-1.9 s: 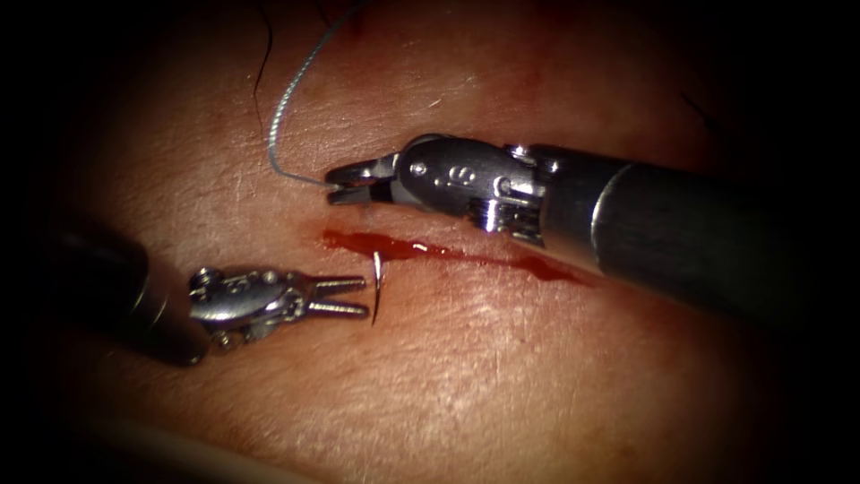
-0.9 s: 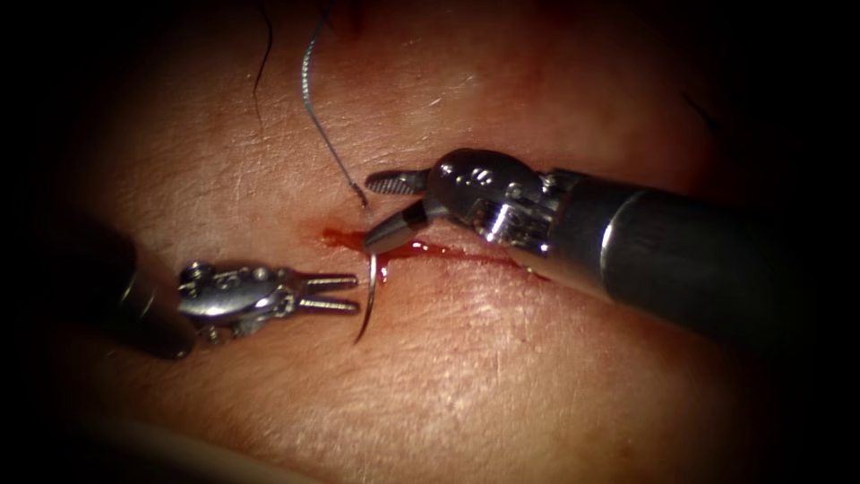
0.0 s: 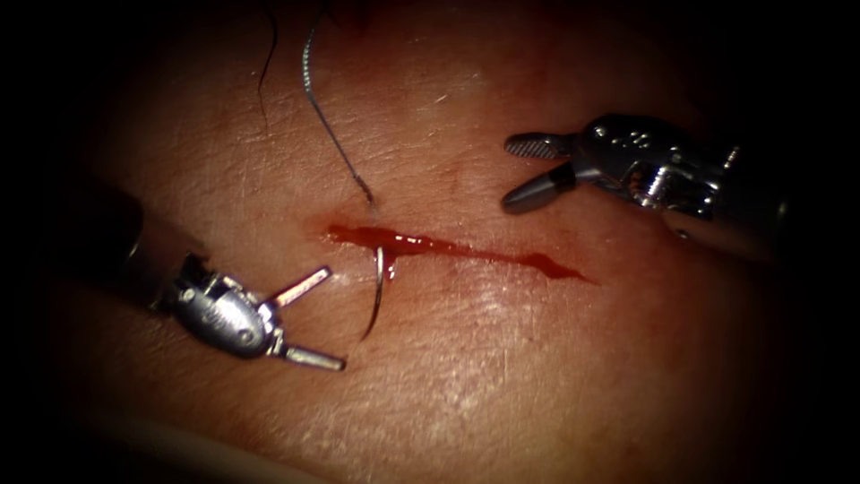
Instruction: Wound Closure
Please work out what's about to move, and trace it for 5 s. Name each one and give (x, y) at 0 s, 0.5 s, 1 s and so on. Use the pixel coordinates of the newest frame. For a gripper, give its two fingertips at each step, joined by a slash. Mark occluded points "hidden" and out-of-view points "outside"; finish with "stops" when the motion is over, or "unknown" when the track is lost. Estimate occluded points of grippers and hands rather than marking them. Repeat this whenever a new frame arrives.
curved suture needle: (376, 261) (376, 261) (376, 261) (376, 261) (375, 251) (370, 286) (355, 285) (371, 247) (402, 220) (421, 242) (430, 248)
blue suture thread: (318, 93) (320, 93) (321, 93) (321, 93) (359, 89) (375, 110) (386, 130) (391, 135) stops
left gripper: (328, 272)/(344, 366) (353, 266)/(369, 352) (379, 259)/(394, 339) (388, 259)/(403, 337) (398, 282)/(402, 304) (374, 317)/(376, 339) (359, 336)/(361, 363) (384, 306)/(388, 333) (428, 279)/(435, 305) (450, 303)/(457, 326) (458, 310)/(463, 332)
right gripper: (504, 144)/(503, 206) (504, 151)/(501, 212) (504, 157)/(500, 218) (503, 160)/(499, 219) (505, 161)/(501, 222) (497, 171)/(494, 234) (474, 198)/(467, 263) (482, 175)/(469, 239) (488, 158)/(472, 213) (458, 183)/(445, 229) (436, 192)/(425, 232)

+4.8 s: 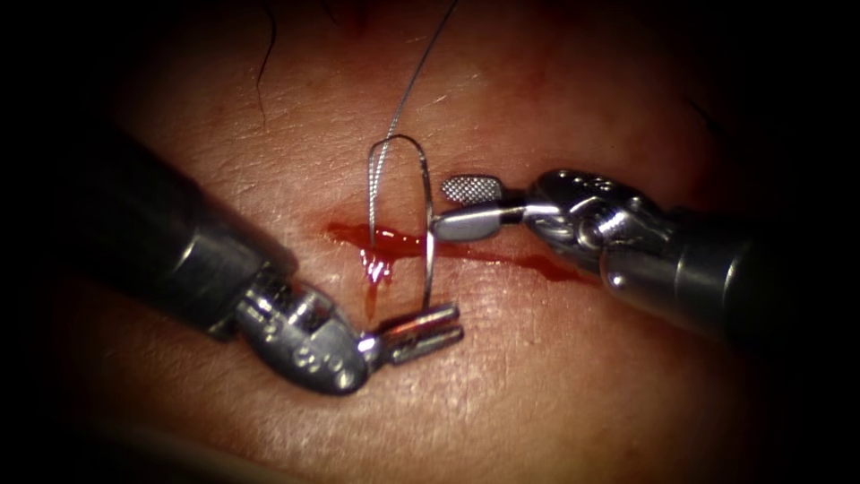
curved suture needle: (429, 249) (431, 248) (434, 248) (427, 248) (427, 249) (423, 248) (428, 250) (431, 250) (425, 255) (428, 261) (438, 265)
left gripper: (457, 311)/(462, 332) (459, 309)/(464, 331) (462, 310)/(466, 332) (461, 309)/(466, 331) (462, 311)/(468, 333) (459, 308)/(464, 330) (385, 237)/(425, 353) (330, 257)/(343, 297) (361, 260)/(362, 271) (372, 239)/(371, 248) (381, 231)/(377, 240)
right gripper: (442, 188)/(430, 229) (426, 197)/(418, 236) (408, 213)/(401, 250) (396, 219)/(395, 243) (399, 208)/(397, 234) (388, 204)/(387, 220) (396, 199)/(395, 214) (398, 191)/(397, 208) (393, 189)/(391, 206) (396, 192)/(395, 211) (407, 191)/(404, 212)

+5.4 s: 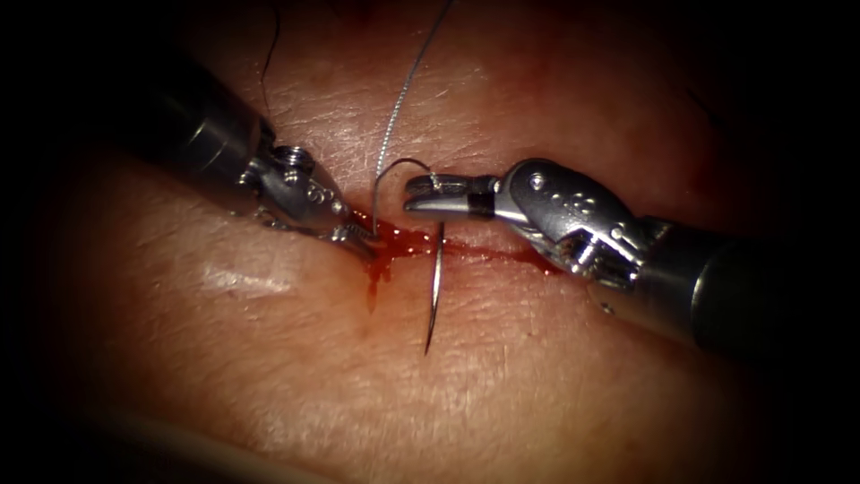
curved suture needle: (437, 265) (433, 270) (433, 278) (433, 276) (383, 242) (359, 234) (344, 245) (350, 261) (364, 242) (379, 235) (364, 234)
blue suture thread: (390, 137) (390, 138) (387, 134) (387, 137) (383, 134) (378, 148) (373, 163) (371, 171) (375, 160) (383, 142) (376, 153)
right gripper: (406, 186)/(403, 206) (403, 192)/(400, 214) (403, 198)/(400, 221) (404, 192)/(402, 214) (348, 171)/(345, 194) (321, 190)/(319, 209) (304, 221)/(302, 236) (311, 240)/(310, 255) (331, 218)/(328, 237) (356, 180)/(351, 203) (334, 195)/(331, 216)

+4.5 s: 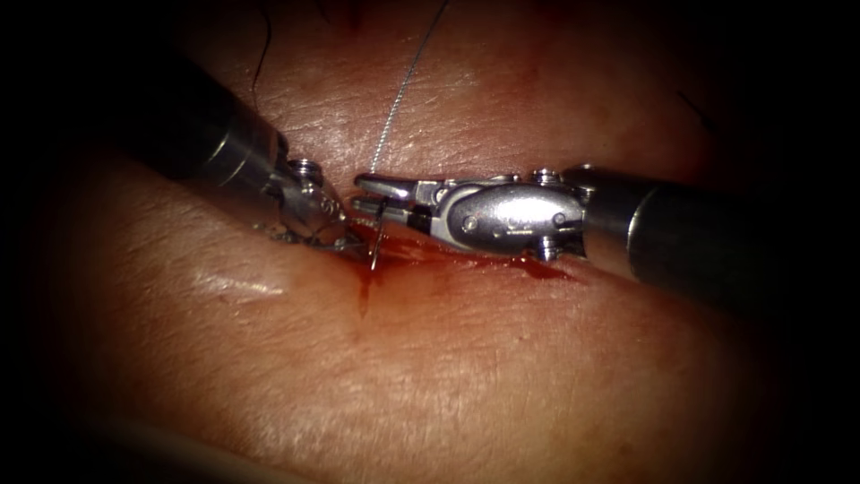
curved suture needle: (379, 235) (364, 234) (355, 240) (360, 226) (361, 283) (348, 302) (332, 307) (339, 286) (336, 289) (339, 278) (351, 257)
blue suture thread: (383, 142) (376, 153) (371, 162) (375, 158) (370, 183) (368, 192) (368, 195) (365, 192) (365, 194) (363, 186) (368, 175)
left gripper: (378, 247)/(370, 259) (375, 247)/(367, 259) (373, 248)/(365, 260) (378, 250)/(370, 262) (379, 251)/(371, 263) (378, 252)/(370, 264) (376, 253)/(368, 265) (376, 257)/(368, 269) (374, 255)/(365, 268) (363, 251)/(355, 263) (265, 219)/(263, 240)
right gripper: (356, 180)/(351, 203) (334, 195)/(331, 216) (321, 212)/(318, 229) (326, 201)/(324, 218) (326, 279)/(324, 290) (307, 309)/(307, 319) (285, 321)/(285, 331) (297, 294)/(297, 304) (293, 301)/(293, 311) (303, 270)/(302, 282) (320, 235)/(318, 248)

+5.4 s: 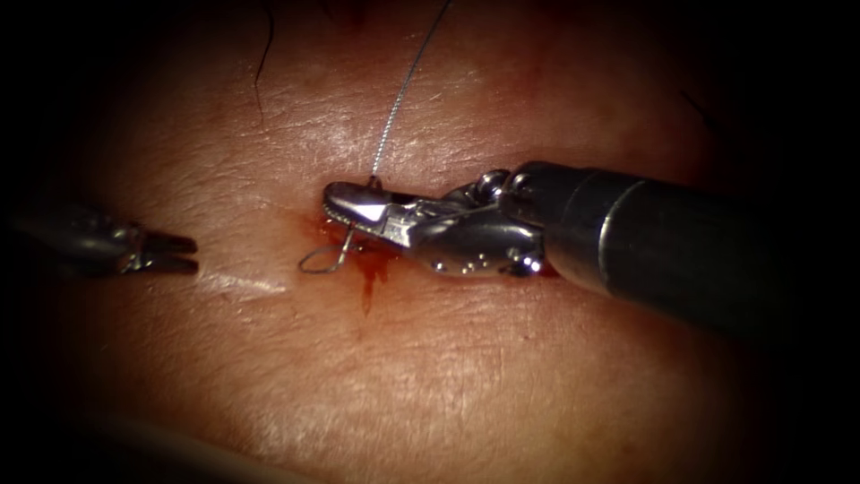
curved suture needle: (355, 219) (341, 218) (335, 241) (346, 243) (378, 215) (387, 204) (379, 216) (374, 229) (383, 242) (392, 255) (396, 267)
blue suture thread: (375, 161) (374, 164) (372, 169) (374, 166) (381, 154) (382, 153) (378, 159) (375, 166) (373, 174) (372, 183) (370, 190)
left gripper: (196, 246)/(198, 268) (265, 270)/(266, 286) (293, 293)/(294, 308) (308, 307)/(308, 322) (310, 306)/(311, 321) (340, 297)/(341, 313) (338, 295)/(340, 311) (337, 293)/(338, 309) (334, 294)/(335, 309) stops
right gripper: (327, 190)/(324, 204) (310, 186)/(306, 200) (308, 204)/(304, 219) (324, 198)/(317, 214) (361, 158)/(349, 177) (372, 142)/(358, 166) (371, 148)/(352, 196) (372, 155)/(351, 222) (380, 162)/(366, 232) (388, 170)/(382, 242) (392, 186)/(391, 254)

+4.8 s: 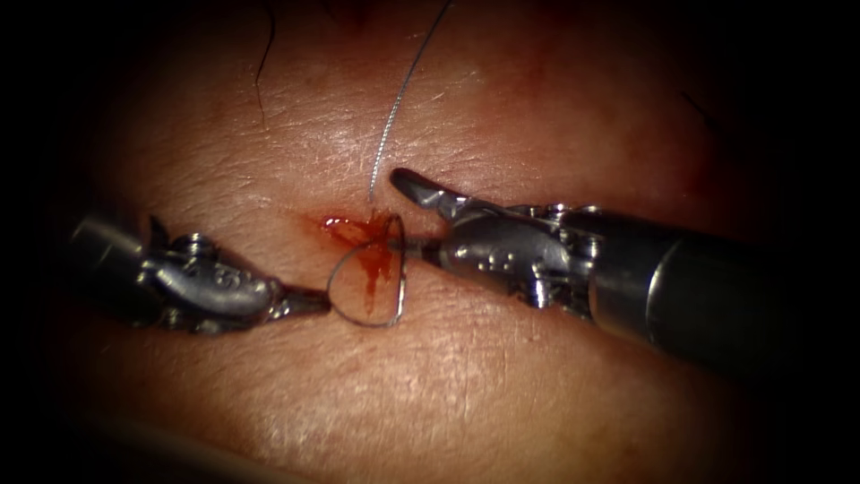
curved suture needle: (398, 263) (393, 271) (392, 276) (392, 278) (392, 280) (391, 282) (385, 262) (377, 236) (368, 211) (377, 253) (383, 276)
blue suture thread: (371, 188) (370, 192) (370, 194) (369, 196) (369, 197) (368, 199) (369, 190) (369, 178) (369, 166) (372, 175) (372, 182)
left gripper: (331, 296)/(331, 309) (326, 292)/(326, 306) (352, 207)/(362, 250) (367, 193)/(376, 236) (377, 203)/(381, 235) (388, 213)/(387, 234) (386, 205)/(384, 222) (382, 192)/(380, 208) (377, 179)/(375, 194) (387, 245)/(381, 258) (392, 270)/(385, 283)
right gripper: (392, 175)/(391, 247) (391, 204)/(392, 263) (518, 232)/(512, 294) (545, 244)/(537, 307) (539, 251)/(530, 315) (533, 258)/(524, 322) (510, 248)/(500, 315) (482, 233)/(473, 303) (454, 218)/(445, 291) (405, 207)/(388, 291) (345, 201)/(324, 295)

